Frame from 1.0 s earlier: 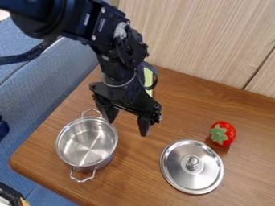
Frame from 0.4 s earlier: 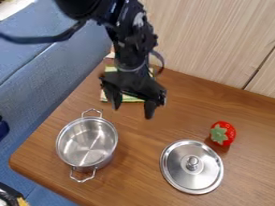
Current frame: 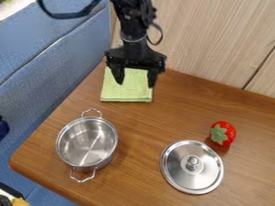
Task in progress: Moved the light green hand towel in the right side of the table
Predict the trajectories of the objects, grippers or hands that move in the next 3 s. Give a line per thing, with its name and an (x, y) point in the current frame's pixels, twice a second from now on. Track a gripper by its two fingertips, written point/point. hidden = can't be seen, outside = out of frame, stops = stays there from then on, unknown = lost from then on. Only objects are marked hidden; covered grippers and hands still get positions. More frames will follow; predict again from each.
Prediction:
light green hand towel: (127, 85) (127, 85) (127, 85) (142, 87) (182, 95) (199, 107) (216, 118)
red toy strawberry: (223, 134) (223, 134) (223, 134) (223, 134) (223, 134) (224, 140) (225, 146)
black robot gripper: (120, 84)/(151, 87) (113, 76)/(141, 76) (110, 84)/(136, 85) (125, 84)/(152, 85) (165, 91)/(192, 96) (184, 95)/(213, 102) (202, 100)/(234, 108)

